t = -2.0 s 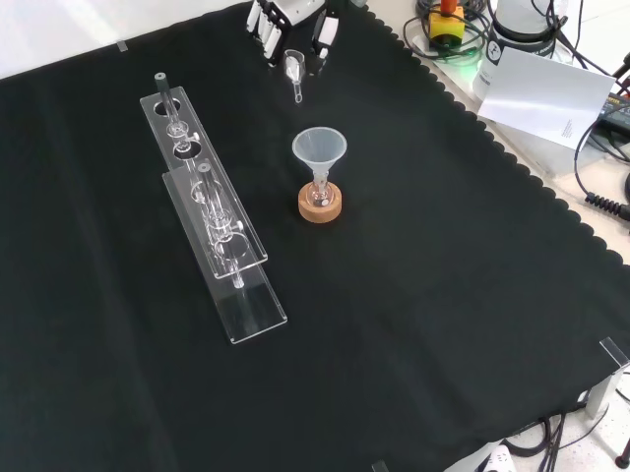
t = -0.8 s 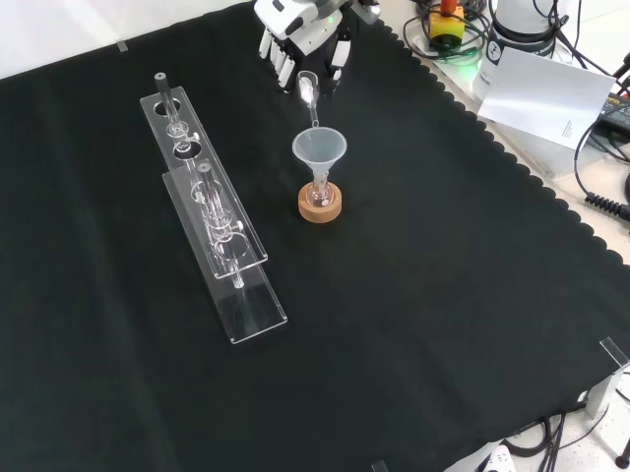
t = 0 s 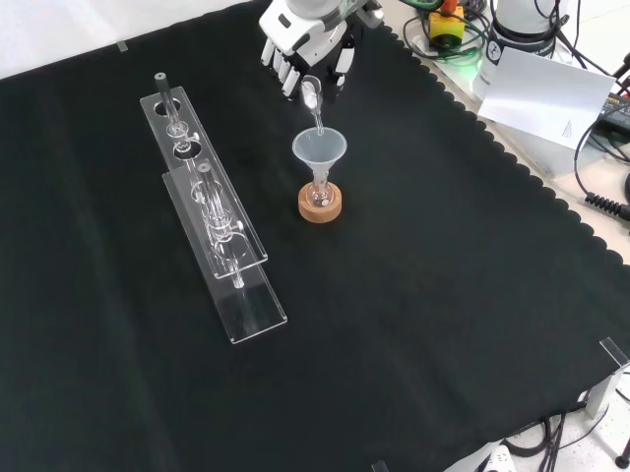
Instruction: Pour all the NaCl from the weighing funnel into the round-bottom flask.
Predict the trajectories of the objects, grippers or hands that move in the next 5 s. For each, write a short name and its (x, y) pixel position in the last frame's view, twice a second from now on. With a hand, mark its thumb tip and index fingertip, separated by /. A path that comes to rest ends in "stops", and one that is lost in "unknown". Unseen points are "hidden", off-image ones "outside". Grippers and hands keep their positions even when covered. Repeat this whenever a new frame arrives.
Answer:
glass weighing funnel: (313, 99) (315, 97) (317, 98) (316, 97) (321, 91) (315, 80) (313, 80) (315, 89) (317, 98) (317, 103) (318, 107)
five-fingered robot hand: (331, 98)/(296, 97) (333, 95)/(298, 95) (335, 95)/(299, 97) (334, 94)/(299, 96) (339, 86)/(302, 89) (333, 76)/(297, 77) (331, 77)/(295, 77) (332, 85)/(297, 87) (333, 94)/(300, 96) (334, 96)/(301, 100) (335, 97)/(301, 102)

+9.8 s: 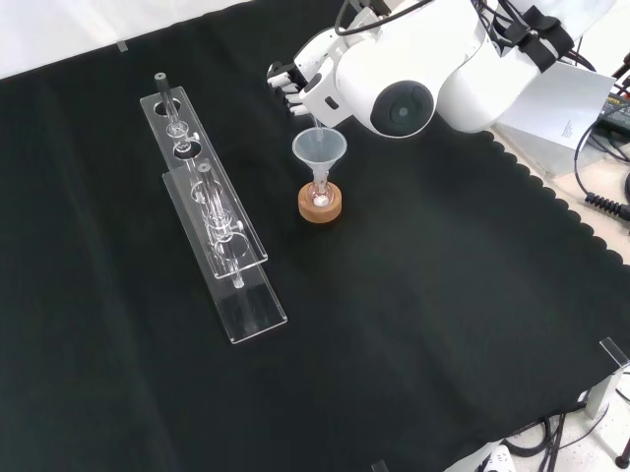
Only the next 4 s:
glass weighing funnel: (315, 111) (316, 111) (316, 109) (313, 104) (311, 98) (310, 92) (304, 85) (296, 78) (291, 72)
five-fingered robot hand: (331, 96)/(299, 103) (332, 96)/(301, 103) (332, 95)/(301, 102) (329, 90)/(297, 98) (328, 86)/(294, 91) (328, 82)/(293, 85) (322, 77)/(286, 78) (316, 71)/(278, 72) (310, 69)/(274, 67)

